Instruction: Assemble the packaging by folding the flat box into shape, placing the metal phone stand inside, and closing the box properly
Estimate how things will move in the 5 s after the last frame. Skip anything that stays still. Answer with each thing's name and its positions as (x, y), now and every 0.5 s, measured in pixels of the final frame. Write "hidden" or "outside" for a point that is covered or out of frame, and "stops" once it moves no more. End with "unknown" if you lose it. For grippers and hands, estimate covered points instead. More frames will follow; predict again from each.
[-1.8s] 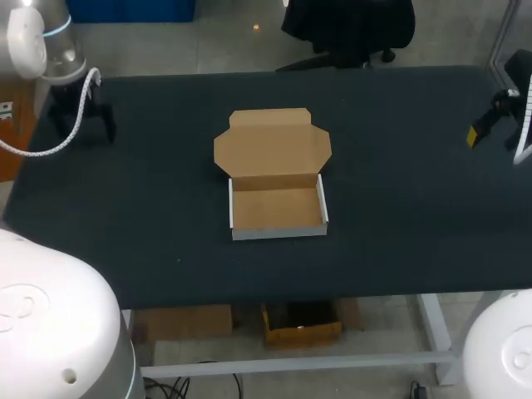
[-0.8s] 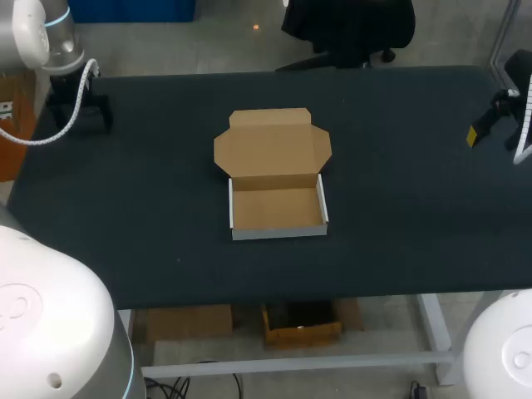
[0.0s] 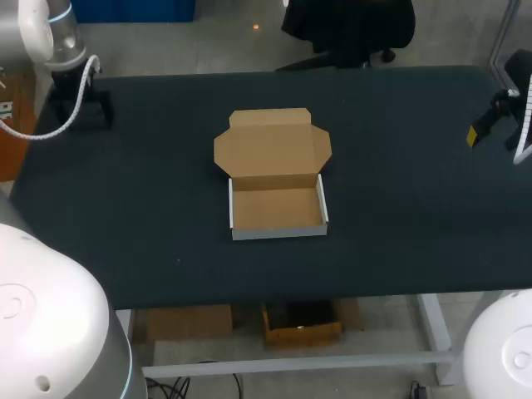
robot's left gripper: (89, 122) (90, 119) (90, 117) (90, 115) (90, 113) (89, 111) (91, 109) stops

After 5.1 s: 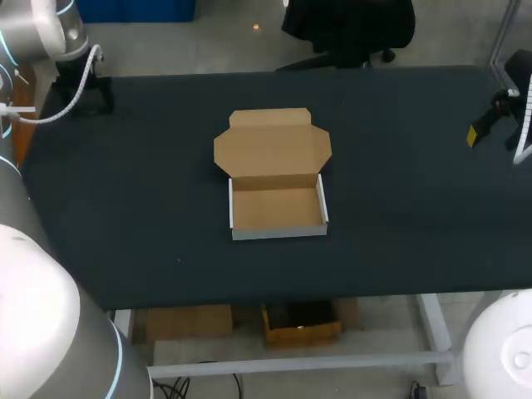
dark metal phone stand: (86, 113) (86, 111) (86, 110) (86, 109) (84, 110) (82, 112) (82, 114) (85, 119) (93, 121) (110, 126) (128, 133)
robot's left gripper: (91, 106) (90, 105) (88, 105) (88, 102) (87, 103) (83, 106) (84, 110) (84, 115) (92, 115) (108, 120) (126, 128)

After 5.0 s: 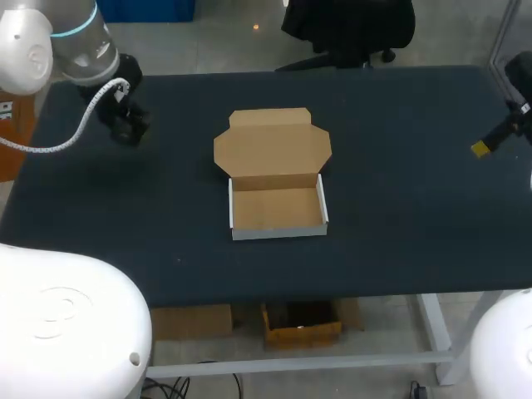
dark metal phone stand: (128, 133) (133, 135) (151, 140) (177, 149) (200, 158) (217, 163) (236, 175) (253, 185) (262, 188) (269, 191) (272, 194)
robot's left gripper: (126, 128) (131, 129) (147, 133) (175, 144) (195, 152) (211, 156) (230, 171) (247, 180) (258, 184) (264, 188) (266, 188)
robot's right gripper: (491, 137) (491, 141) (478, 144) (474, 152) (476, 157) (477, 159) (476, 159) (477, 159) (476, 159) (477, 159) (465, 159)

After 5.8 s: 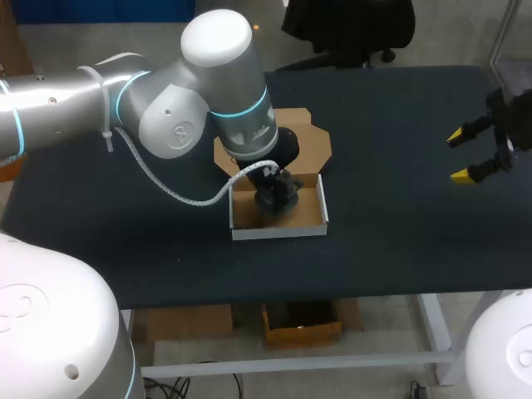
dark metal phone stand: (277, 199) (276, 202) (275, 206) (276, 207) (276, 207) (276, 206) (277, 206) (277, 208) stops
robot's left gripper: (271, 193) (273, 198) (273, 199) (274, 196) (279, 193) (277, 193) (275, 197) (280, 213) (282, 224) (283, 229) (283, 229)

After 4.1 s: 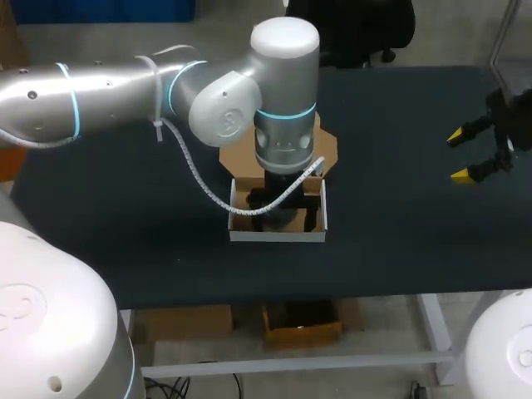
dark metal phone stand: (278, 211) (278, 212) (278, 212) (278, 212) (278, 212) (278, 213) (278, 218) (277, 223) stops
cardboard box with lid: (278, 177) (279, 178) (279, 178) (279, 178) (279, 178) (279, 179) (276, 184) (275, 189) stops
robot's left gripper: (282, 227) (283, 229) (283, 229) (283, 229) (283, 229) (284, 228) (284, 235) (285, 241) (284, 245) (282, 242) (281, 242)

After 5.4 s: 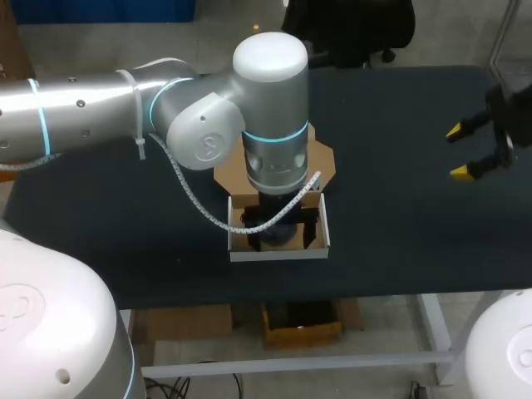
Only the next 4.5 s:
robot's left gripper: (281, 242) (276, 220) (241, 200) (223, 182) (207, 176) (207, 176) (207, 170) (198, 164) (196, 162) (199, 158)
robot's right gripper: (455, 153) (448, 134) (434, 116) (423, 103) (415, 92) (407, 85) (401, 80) (397, 78) (390, 76) (386, 74)

